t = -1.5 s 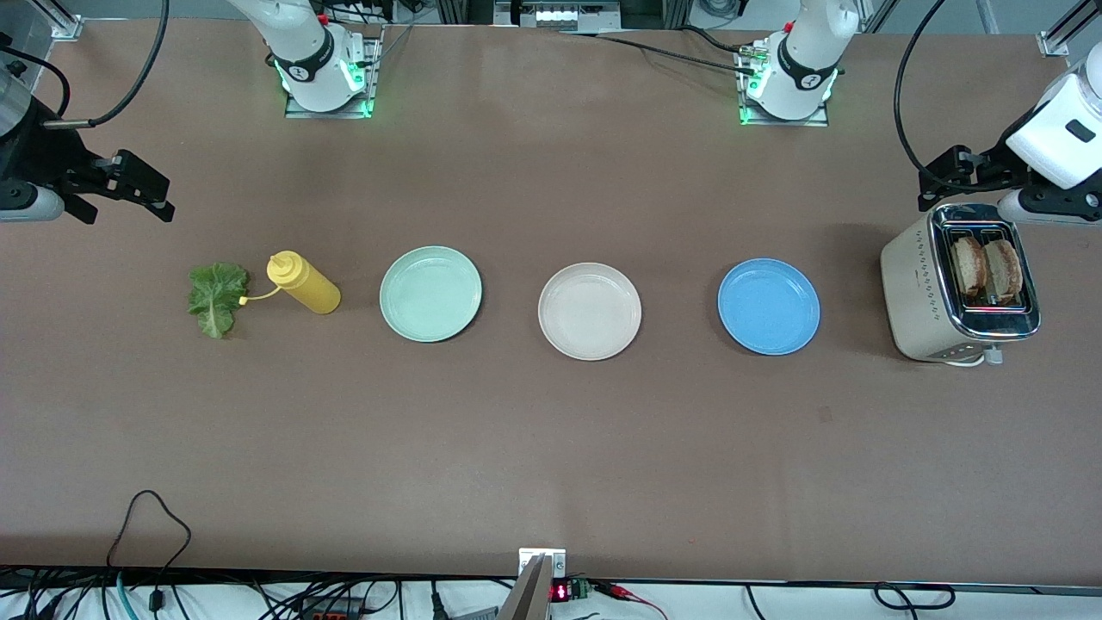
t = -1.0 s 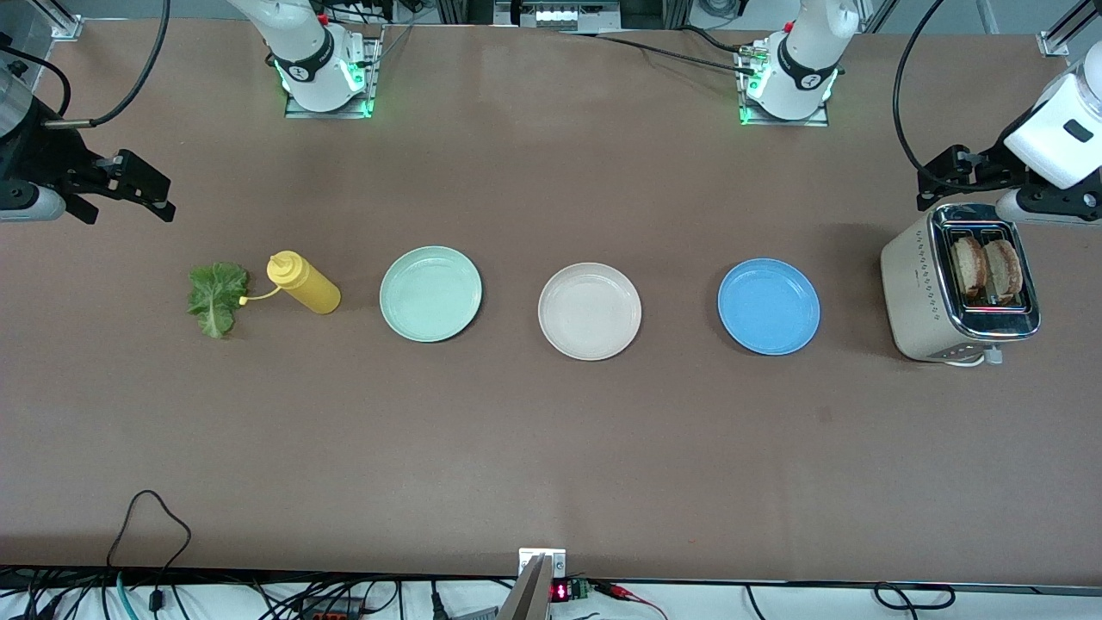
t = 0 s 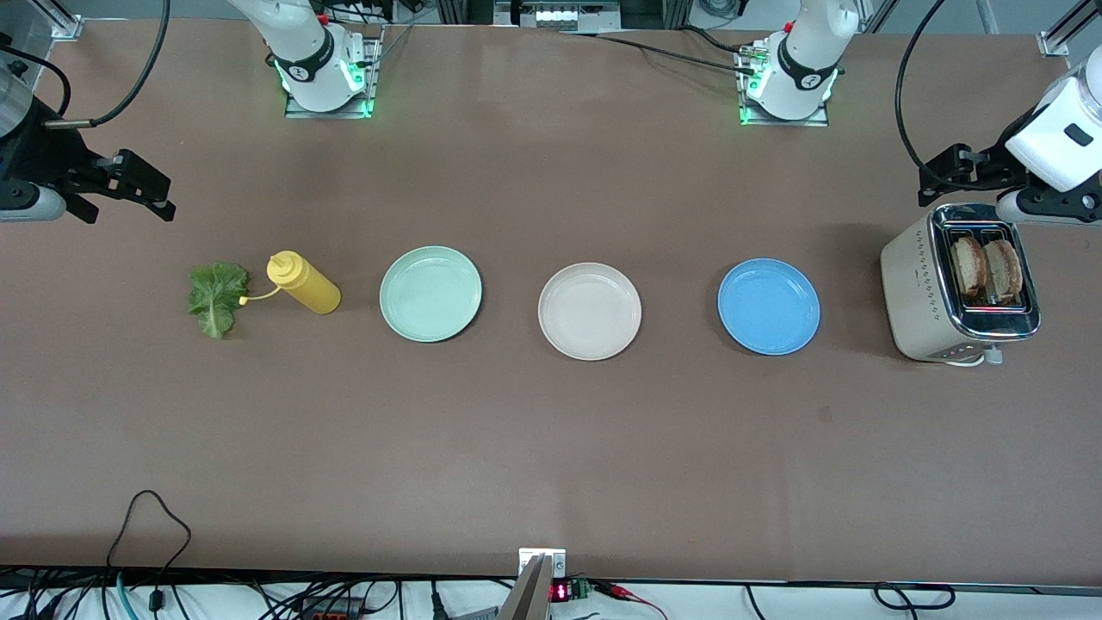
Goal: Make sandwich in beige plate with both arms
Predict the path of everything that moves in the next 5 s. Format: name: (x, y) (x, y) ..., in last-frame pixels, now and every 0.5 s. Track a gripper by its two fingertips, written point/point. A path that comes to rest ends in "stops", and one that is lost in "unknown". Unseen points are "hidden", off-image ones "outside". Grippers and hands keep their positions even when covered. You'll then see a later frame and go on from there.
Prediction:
bread slice: (969, 267) (969, 267) (969, 267) (969, 267) (969, 267) (969, 267) (969, 267) (969, 267) (969, 267) (977, 266) (914, 269)
robot's left gripper: (923, 200)/(996, 205) (913, 208)/(983, 212) (926, 218)/(994, 220) (963, 230)/(1032, 227) (981, 229)/(1052, 230) (990, 230)/(1057, 234) (964, 255)/(1023, 259) (959, 261)/(997, 264) (959, 261)/(980, 263) (973, 257)/(977, 258) (998, 232)/(1003, 232)

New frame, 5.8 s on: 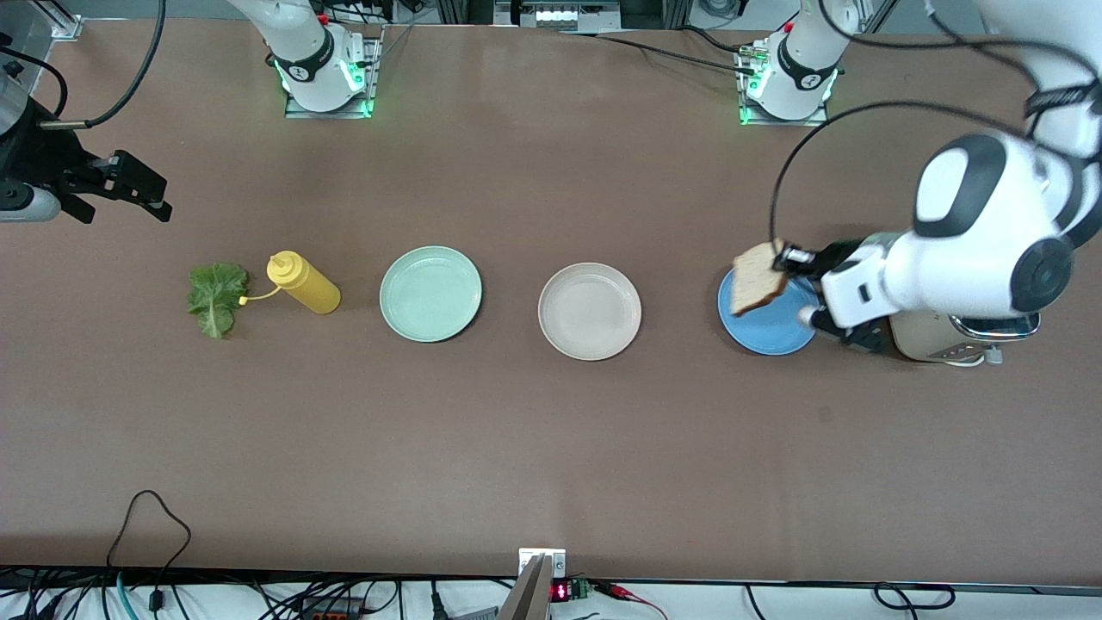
bread slice: (756, 279) (685, 294) (615, 308) (595, 308) (585, 302) (589, 309) stops
robot's left gripper: (773, 264)/(776, 266) (663, 307)/(665, 307) (623, 307)/(624, 307) (616, 300)/(616, 301) (604, 295)/(605, 297) (608, 295)/(616, 305) (651, 284)/(675, 309) (704, 283)/(741, 309) (783, 275)/(836, 299) (868, 251)/(938, 269) (930, 230)/(1005, 239)
robot's right gripper: (94, 217)/(165, 216) (94, 217)/(165, 216) (94, 217)/(165, 216) (105, 222)/(174, 221) (124, 234)/(189, 220) (126, 260)/(169, 226) (160, 289)/(187, 245) (217, 304)/(233, 257) (265, 307)/(278, 262) (293, 311)/(307, 267) (314, 314)/(327, 271)

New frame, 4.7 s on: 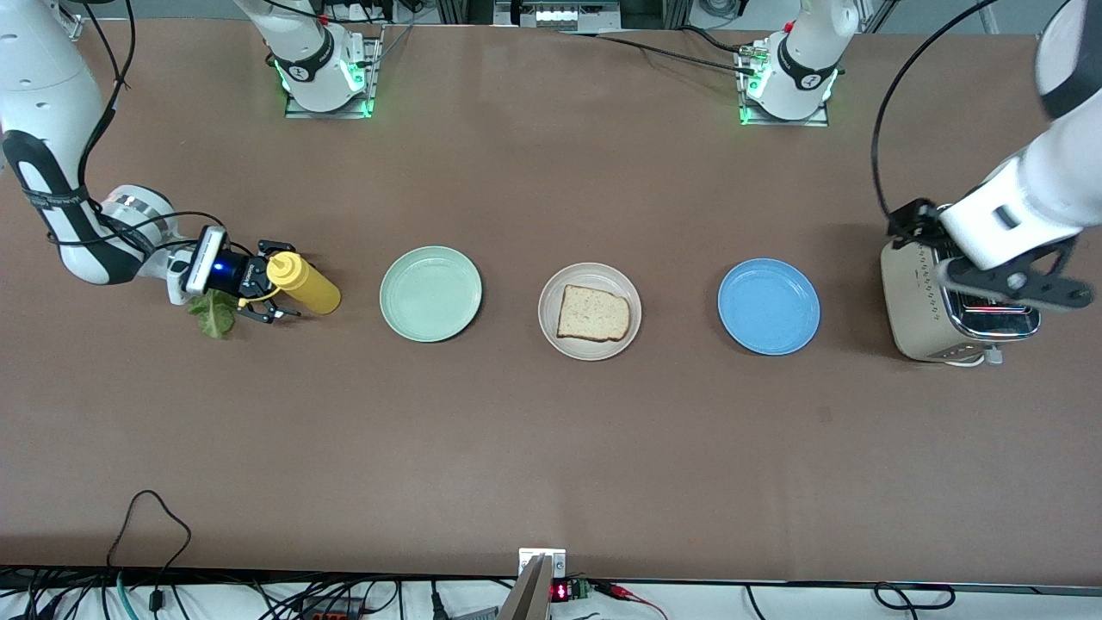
yellow mustard bottle: (305, 282) (306, 284) (305, 287) (310, 305) (335, 324) (389, 332) (450, 326) (488, 316) (500, 304) (514, 293) (526, 288)
robot's left gripper: (898, 242)/(972, 256) (924, 221)/(998, 230) (913, 202)/(983, 210) stops
robot's right gripper: (299, 312)/(313, 269) (315, 313)/(328, 270) (323, 307)/(331, 280) (329, 326)/(337, 297) (349, 343)/(356, 320) (388, 350)/(394, 329) (437, 344)/(444, 323) (480, 329)/(486, 309) (495, 318)/(498, 299) (508, 313)/(509, 295) (515, 312)/(514, 296)

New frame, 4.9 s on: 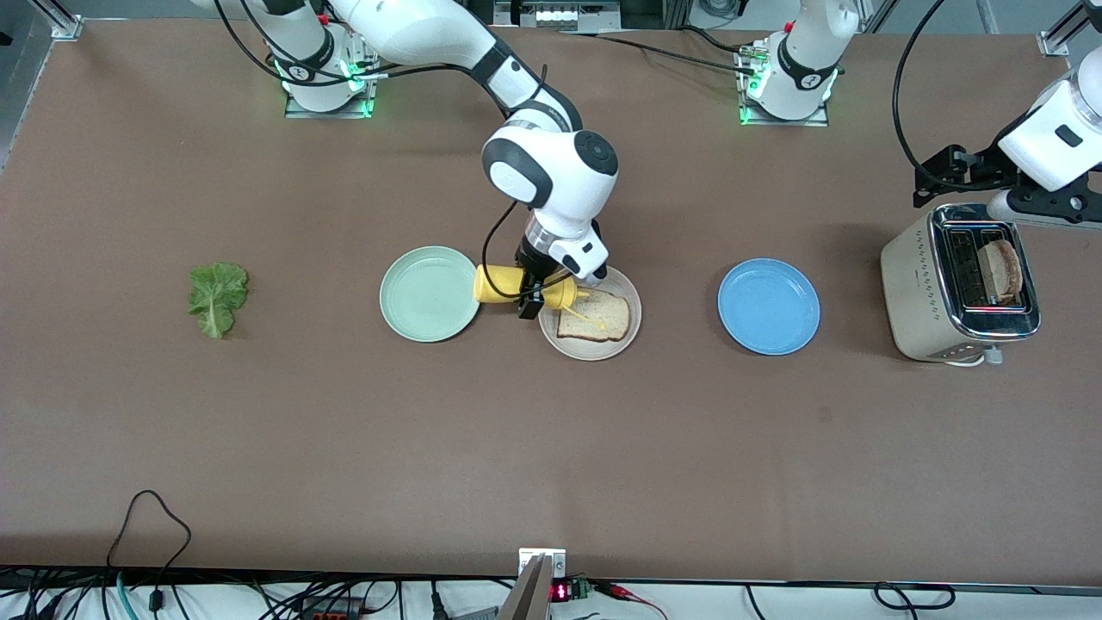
yellow mustard bottle: (525, 288) (526, 288) (508, 302) (472, 319) (435, 339) (369, 346) (326, 324) (310, 295) (321, 286) stops
robot's right gripper: (515, 311)/(514, 294) (517, 311)/(515, 295) (504, 322)/(503, 305) (466, 340)/(471, 320) (413, 356)/(420, 333) (373, 361)/(378, 337) (339, 343)/(343, 320) (336, 311)/(339, 290) (345, 300)/(348, 281) (347, 294)/(350, 275) (344, 301)/(349, 268)

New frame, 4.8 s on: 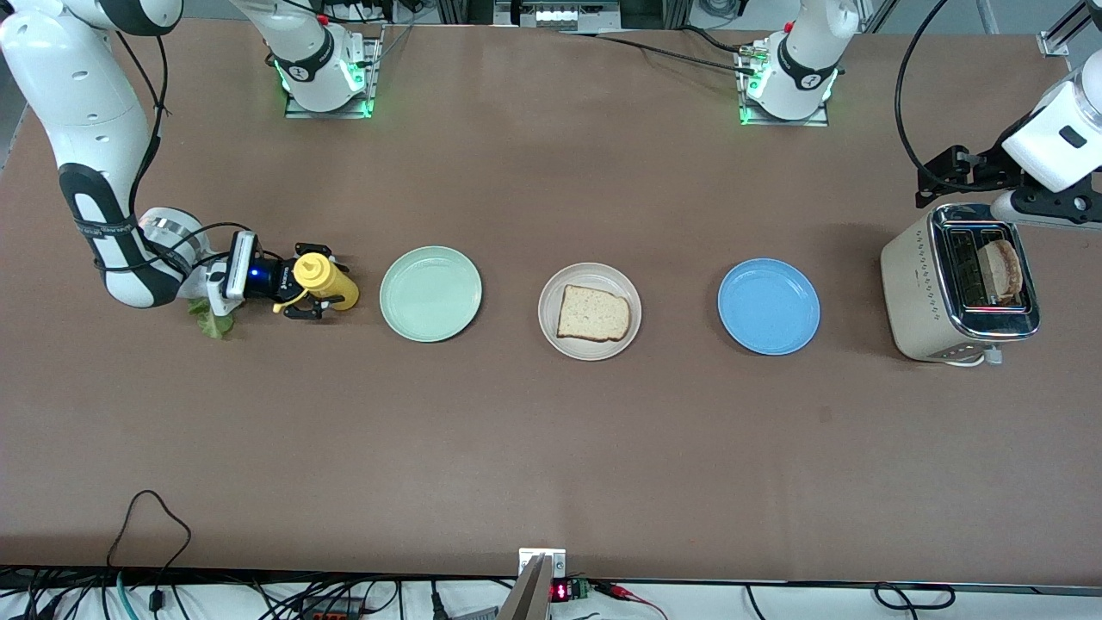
robot's right gripper: (346, 298)/(350, 270) (337, 306)/(343, 266) (305, 308)/(312, 264) (260, 304)/(266, 258) (205, 320)/(213, 272) (180, 331)/(201, 290) (172, 328)/(204, 302) (179, 328)/(217, 311) (198, 327)/(233, 313) (209, 319)/(215, 316) (203, 329)/(205, 328)

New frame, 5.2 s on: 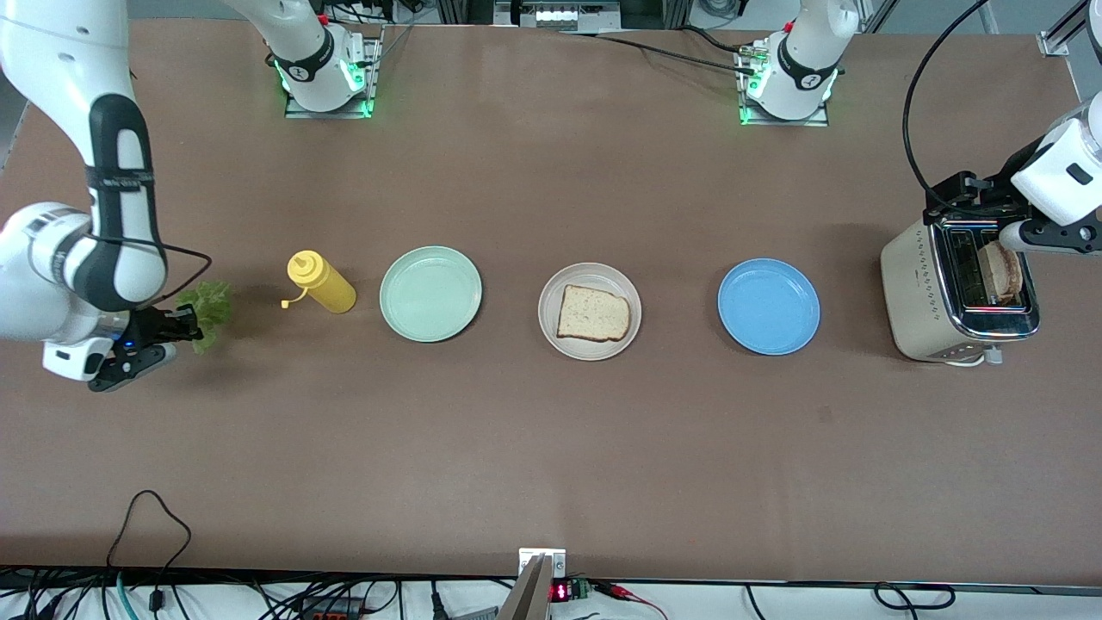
green lettuce leaf: (205, 313) (208, 322) (246, 328) (355, 316) (468, 312) (536, 318) (560, 328) (575, 335) (584, 337) (590, 340) (596, 341)
robot's left gripper: (927, 219)/(995, 225) (925, 221)/(994, 227) (948, 222)/(1018, 226) (953, 223)/(1024, 227) (945, 224)/(1015, 229) stops
robot's right gripper: (193, 335)/(195, 334) (189, 346)/(191, 344) (240, 348)/(242, 346) (350, 322)/(351, 320) (481, 305)/(482, 303) (557, 314)/(558, 312) (578, 331)/(579, 329) (590, 341)/(591, 339) (606, 334)/(608, 333) (600, 340)/(614, 325) (555, 342)/(594, 307)

